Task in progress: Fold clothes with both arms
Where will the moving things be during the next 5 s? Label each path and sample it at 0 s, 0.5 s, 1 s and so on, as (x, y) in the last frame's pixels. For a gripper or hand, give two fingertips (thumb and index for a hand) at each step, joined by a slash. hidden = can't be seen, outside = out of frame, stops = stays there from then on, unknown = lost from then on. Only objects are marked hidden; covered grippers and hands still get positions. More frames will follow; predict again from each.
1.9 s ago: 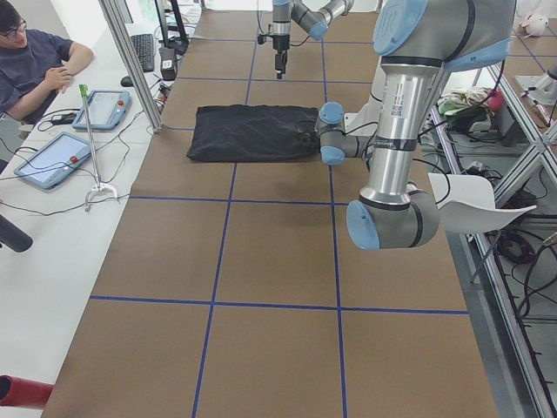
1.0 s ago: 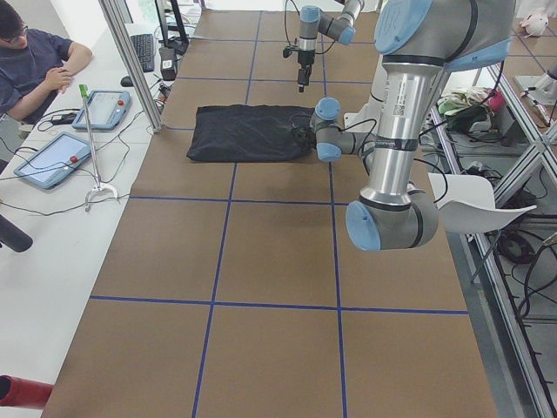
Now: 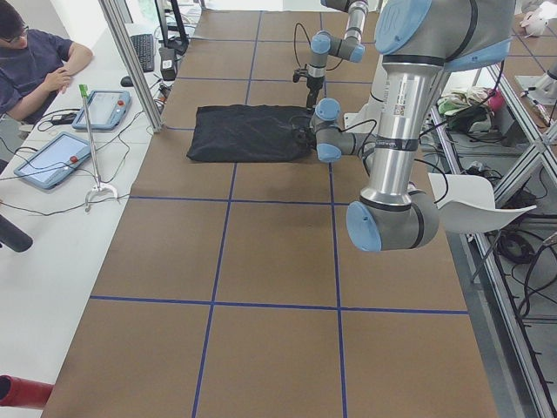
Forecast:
black garment: (254, 133) (254, 133) (254, 133) (254, 133) (254, 133) (254, 133) (254, 133) (254, 133) (254, 133) (263, 130) (272, 126)
robot's left gripper: (310, 144)/(310, 144) (310, 145)/(310, 145) (310, 145)/(310, 145) (311, 145)/(310, 145) (311, 145)/(310, 145) (310, 145)/(310, 144) (311, 145)/(310, 144) (310, 145)/(310, 144) (311, 144)/(310, 144) (313, 138)/(313, 137) (327, 135)/(326, 135)
robot's right gripper: (310, 112)/(314, 103) (310, 114)/(314, 105) (310, 114)/(314, 105) (311, 114)/(315, 105) (312, 115)/(316, 106) (313, 115)/(316, 107) (313, 115)/(316, 108) (314, 112)/(314, 111) (313, 109)/(313, 108) (321, 104)/(322, 103) (337, 94)/(338, 94)

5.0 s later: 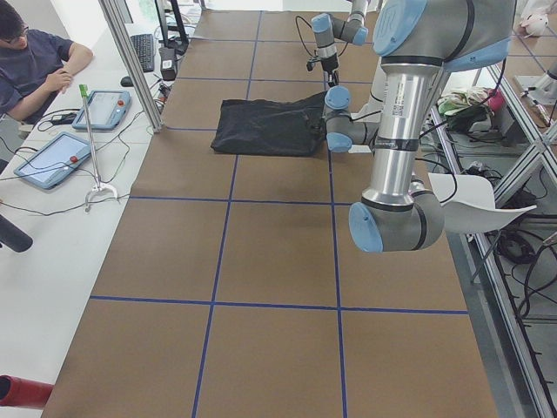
black garment: (272, 126) (275, 124) (271, 123) (263, 121) (258, 121) (255, 122) (252, 123) (249, 123) stops
robot's left gripper: (326, 135)/(325, 135) (340, 125)/(339, 125) (317, 113)/(317, 113) (274, 115)/(273, 114) (246, 118)/(246, 118) (235, 124)/(234, 123) (229, 134)/(229, 133) (220, 136)/(220, 135) (217, 133)/(216, 132) (216, 137)/(209, 124) (209, 139)/(199, 120)
robot's right gripper: (337, 95)/(337, 94) (340, 85)/(340, 85) (316, 72)/(317, 72) (283, 77)/(284, 77) (254, 74)/(254, 74) (241, 81)/(242, 81) (236, 85)/(237, 85) (230, 87)/(230, 87) (228, 88)/(229, 88) (222, 85)/(227, 83) (220, 87)/(231, 82)

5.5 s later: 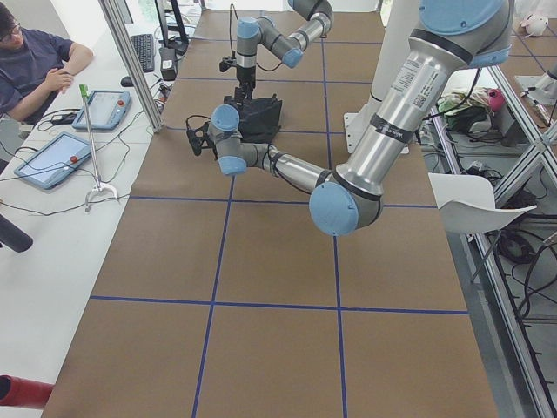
green-handled reacher stick: (93, 150) (93, 150) (93, 150) (93, 150) (93, 150) (93, 150) (93, 150) (92, 150) (80, 127) (34, 42) (40, 32)
hand in image (person's right) on the left: (64, 70)/(73, 77) (64, 70)/(73, 77) (64, 70)/(72, 77) (64, 70)/(72, 77) (64, 70)/(72, 77) (64, 70)/(72, 78) (69, 75)/(77, 81) (74, 81)/(82, 85) (76, 82)/(83, 86) (66, 72)/(76, 81) (68, 69)/(78, 75)
hand in image (person's left, with wristwatch) on the right: (53, 69)/(49, 77) (53, 69)/(49, 77) (53, 69)/(49, 77) (53, 69)/(49, 77) (53, 69)/(49, 77) (53, 69)/(49, 77) (55, 74)/(53, 81) (56, 79)/(58, 86) (57, 82)/(60, 89) (55, 80)/(58, 88) (48, 41)/(45, 43)
robot's left gripper: (216, 156)/(208, 135) (223, 168)/(215, 146) stops
robot's right gripper: (239, 105)/(248, 97) (262, 124)/(262, 111) (267, 127)/(264, 113) (269, 129)/(266, 117) (272, 132)/(268, 121) (272, 133)/(269, 124) (272, 134)/(270, 127) (271, 131)/(271, 130) (263, 120)/(263, 119) (243, 96)/(242, 95) (221, 94)/(221, 94)

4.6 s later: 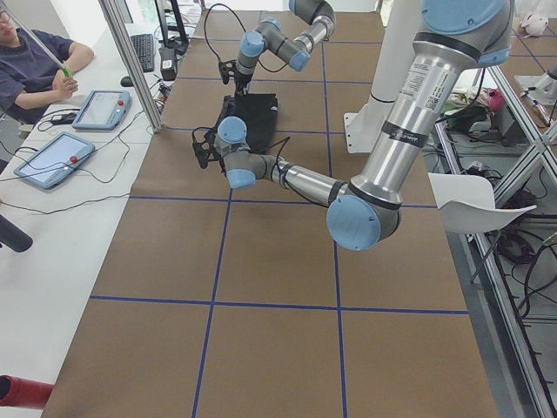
black garment: (245, 122) (240, 121) (237, 121) (236, 120) (236, 120) (235, 120) (235, 120) (234, 121) (231, 122) (229, 123) (226, 124)
green-handled reacher stick: (29, 33) (41, 32) (49, 35) (47, 48) (45, 56) stops
hand in image (person's left, with wristwatch) on the right: (55, 80)/(57, 88) (47, 36)/(43, 37) (38, 13)/(33, 12) (26, 28)/(30, 36) (19, 37)/(28, 50) (20, 38)/(28, 50) (21, 39)/(27, 51) (22, 40)/(27, 51) (23, 40)/(28, 52) stops
robot's left gripper: (224, 170)/(215, 149) (224, 169)/(215, 148) (224, 169)/(215, 148) (222, 165)/(214, 144) (212, 151)/(204, 131) (210, 136)/(203, 116) (199, 139)/(193, 121) (204, 140)/(199, 123) (207, 140)/(202, 124) (202, 131)/(202, 129) (186, 126)/(186, 126)
robot's right gripper: (240, 93)/(240, 93) (220, 95)/(220, 95) (218, 98)/(218, 97) (214, 95)/(213, 91) (209, 83)/(206, 71) (206, 62)/(204, 51) stops

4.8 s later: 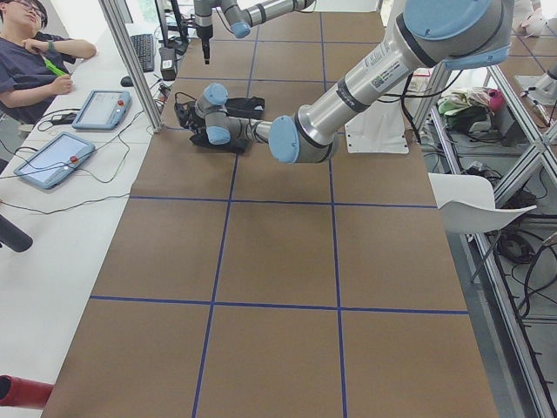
robot's left gripper: (191, 127)/(191, 126) (184, 126)/(184, 125) (182, 134)/(180, 118) (195, 161)/(195, 140) (209, 192)/(217, 172) (211, 222)/(224, 202) (210, 237)/(224, 217) (206, 260)/(224, 239) (220, 278)/(236, 252) (229, 299)/(243, 270) (243, 309)/(255, 279)
robot's right gripper: (208, 62)/(207, 51) (210, 62)/(208, 51) (208, 55)/(208, 45) (221, 41)/(221, 32) (247, 29)/(247, 21) (258, 23)/(259, 16) (262, 18)/(264, 11) (267, 13)/(270, 6) (273, 10)/(276, 5) (278, 11)/(280, 6) (279, 11)/(281, 6)

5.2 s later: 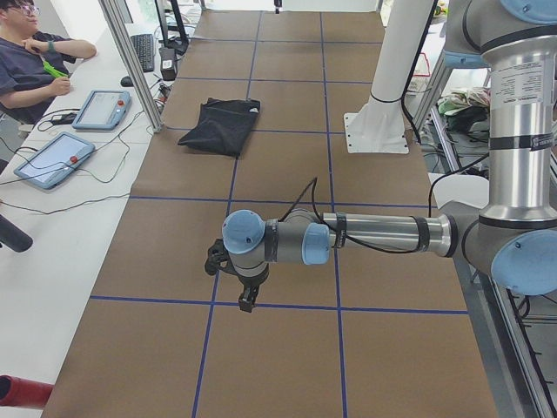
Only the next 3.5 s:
hand in image (person's left, with wristwatch) on the right: (26, 41)/(31, 51) (29, 36)/(30, 44) (32, 32)/(29, 37) stops
robot's right gripper: (279, 11)/(281, 6) (280, 10)/(282, 4) (281, 4)/outside stops

